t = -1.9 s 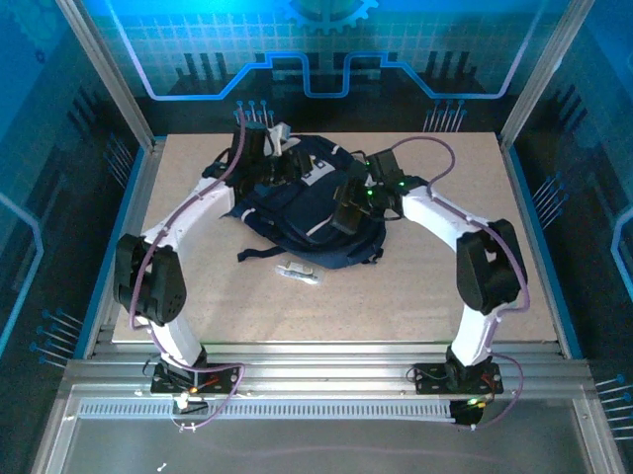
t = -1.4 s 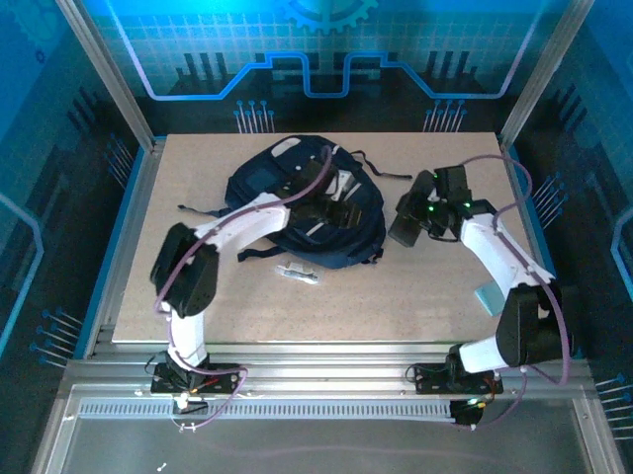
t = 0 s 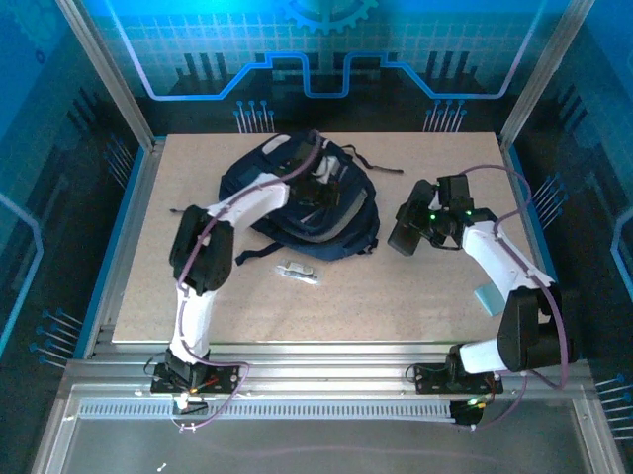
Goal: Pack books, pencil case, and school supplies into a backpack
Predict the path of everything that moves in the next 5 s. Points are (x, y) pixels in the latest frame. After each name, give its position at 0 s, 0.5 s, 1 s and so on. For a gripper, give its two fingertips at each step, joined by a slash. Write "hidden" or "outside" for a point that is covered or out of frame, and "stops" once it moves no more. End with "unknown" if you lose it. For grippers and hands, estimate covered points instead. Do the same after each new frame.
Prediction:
navy blue backpack: (300, 197) (300, 194) (297, 192) (296, 192) (299, 193) (298, 193) (299, 191) (301, 189) (302, 186) (305, 185) (308, 183)
dark gray pencil case: (411, 217) (364, 199) (329, 195) (301, 192) (301, 195) hidden hidden hidden hidden hidden hidden
left gripper: (337, 197)/(334, 202) (315, 161)/(313, 167) (313, 157)/(311, 163) (314, 155)/(311, 161) (319, 161)/(313, 171) (320, 172)/(301, 196) (296, 179)/(281, 203) (273, 186)/(260, 210) (253, 191)/(243, 214) (256, 193)/(248, 211) (259, 195)/(254, 207)
right gripper: (400, 210)/(408, 227) (353, 191)/(359, 206) (328, 188)/(335, 205) (312, 186)/(323, 206) (329, 188)/(348, 210) (330, 196)/(339, 210) (325, 204)/(334, 217) (320, 211)/(329, 224) (318, 217)/(326, 230) (323, 216)/(329, 228) (327, 215)/(332, 226)

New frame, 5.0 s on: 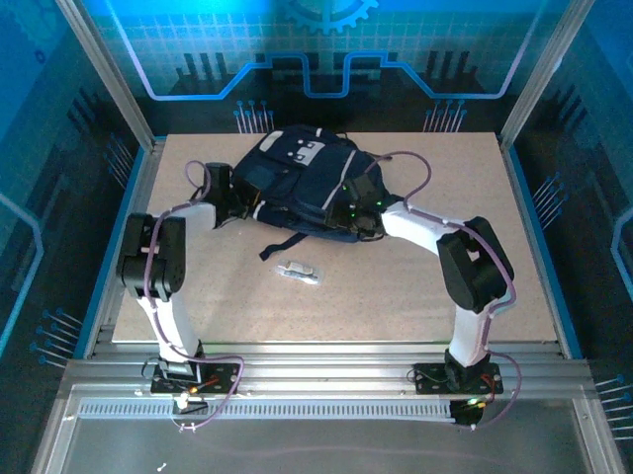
navy blue backpack: (308, 183) (319, 183) (326, 184) (327, 186) (327, 186) (325, 186) (323, 186) (325, 185) (328, 185) (311, 186) (309, 185)
left gripper: (259, 195)/(254, 207) (275, 197)/(269, 209) (286, 201)/(280, 215) (288, 204)/(282, 219) (287, 203)/(281, 218) (285, 199)/(279, 213) (283, 196)/(277, 209) (279, 180)/(273, 195) (284, 157)/(272, 180) (282, 172)/(264, 206) (292, 206)/(279, 233)
right gripper: (327, 215)/(332, 226) (326, 209)/(330, 223) (316, 213)/(320, 226) (305, 219)/(310, 228) (308, 216)/(311, 223) (318, 216)/(320, 224) (328, 217)/(330, 225) (360, 221)/(362, 228) (338, 217)/(341, 225) (297, 211)/(299, 220) (298, 214)/(299, 223)

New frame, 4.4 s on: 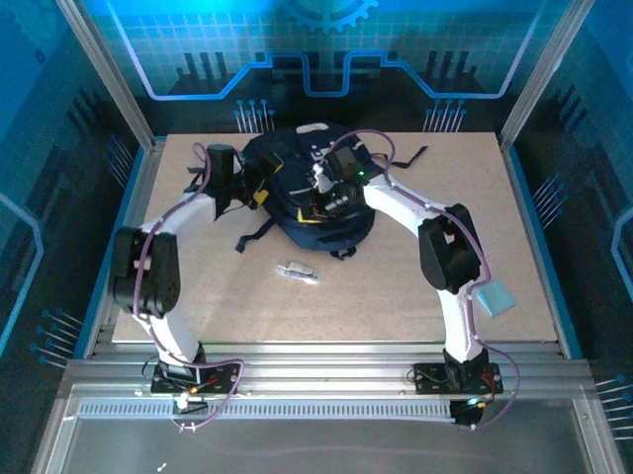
navy blue backpack: (313, 186) (308, 186) (312, 185) (310, 186) (308, 188) (300, 186) (296, 186) (294, 186) (289, 186) (292, 185) (297, 183)
left gripper: (280, 163)/(261, 199) (290, 205)/(275, 234) (302, 210)/(293, 225) (293, 210)/(283, 224) (284, 210)/(274, 223) (271, 205)/(261, 217) (257, 195)/(245, 210) (253, 177)/(232, 210) (266, 203)/(248, 239) (279, 209)/(268, 235) (284, 214)/(277, 229)
right gripper: (299, 210)/(301, 219) (294, 213)/(295, 222) (314, 219)/(315, 229) (338, 215)/(343, 224) (362, 210)/(370, 219) (355, 211)/(366, 222) (343, 216)/(359, 228) (315, 223)/(332, 236) (294, 215)/(305, 228) (295, 225)/(305, 237) (307, 228)/(319, 240)

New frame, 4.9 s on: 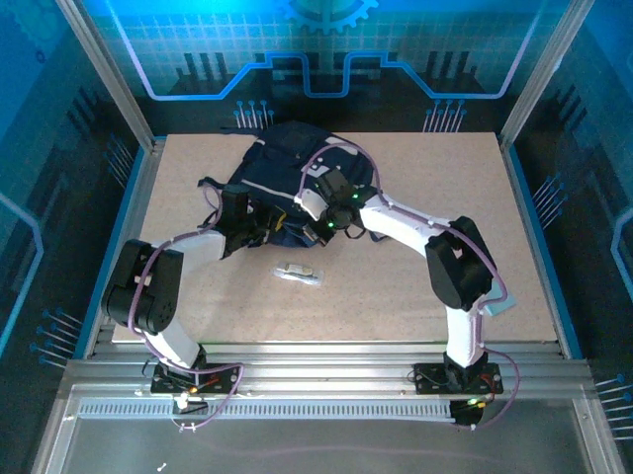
left gripper: (285, 214)/(277, 229) (282, 215)/(275, 229) (280, 215)/(273, 229) (283, 214)/(275, 231) (290, 208)/(276, 235) (270, 209)/(256, 234) (273, 221)/(263, 238) (280, 219)/(271, 236) (283, 216)/(273, 235) stops
right gripper: (305, 230)/(316, 242) (317, 221)/(329, 233) (330, 213)/(341, 224) (340, 205)/(351, 218) (324, 206)/(334, 220) (312, 206)/(319, 219) (314, 207)/(321, 220) (310, 219)/(318, 231) (312, 201)/(319, 215) (315, 207)/(322, 221) (311, 216)/(319, 228)

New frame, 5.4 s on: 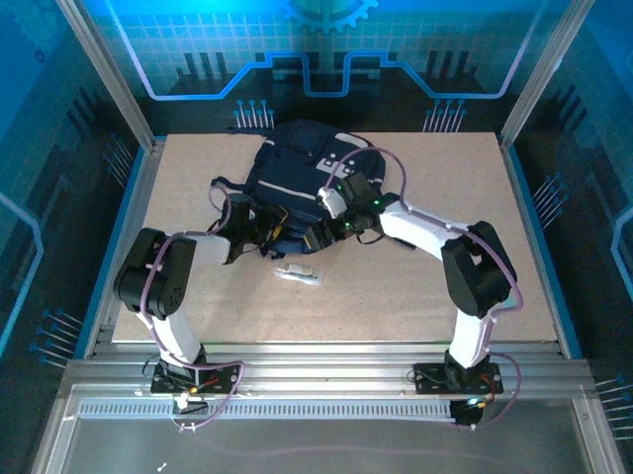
navy blue backpack: (310, 183) (309, 183) (308, 183) (307, 184) (304, 185) (304, 185) (303, 185) (303, 185) (304, 186) (309, 191) (318, 199)
clear stationery packet: (298, 273) (298, 273) (298, 273) (298, 273) (298, 273) (298, 273) (298, 273) (298, 273) (298, 273) (299, 276) (308, 291)
left gripper: (287, 215)/(276, 234) (295, 216)/(284, 233) (302, 217)/(293, 233) (314, 219)/(305, 233) (335, 222)/(328, 234) (336, 218)/(329, 230) (337, 217)/(331, 227) (330, 223)/(325, 231) (314, 225)/(311, 232) (311, 217)/(309, 225) (343, 216)/(341, 223)
right gripper: (305, 237)/(314, 250) (314, 223)/(321, 234) (324, 209)/(328, 219) (331, 197)/(333, 206) (330, 194)/(332, 203) (329, 196)/(331, 204) (330, 196)/(332, 204) (331, 198)/(333, 206) (334, 198)/(336, 206) (342, 188)/(344, 196) (358, 179)/(363, 191)

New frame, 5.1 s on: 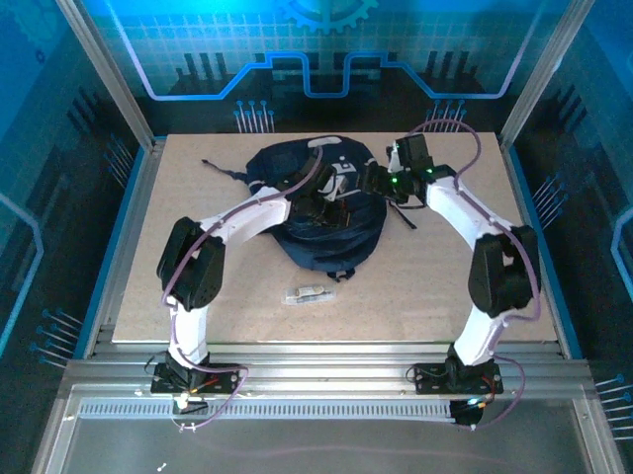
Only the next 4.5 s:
left gripper: (349, 216)/(347, 223) (353, 211)/(351, 219) (336, 219)/(333, 226) (318, 226)/(316, 232) (301, 233)/(298, 239) (300, 223)/(295, 232) (299, 212)/(293, 225) (337, 209)/(329, 223) (346, 207)/(337, 220) (343, 205)/(334, 217)
right gripper: (361, 177)/(367, 191) (360, 203)/(383, 223) (363, 200)/(378, 216) (366, 196)/(374, 208) (369, 193)/(370, 200) (366, 182)/(368, 192) (364, 171)/(366, 183) (394, 188)/(397, 200) (412, 221)/(416, 231) (409, 224)/(414, 235)

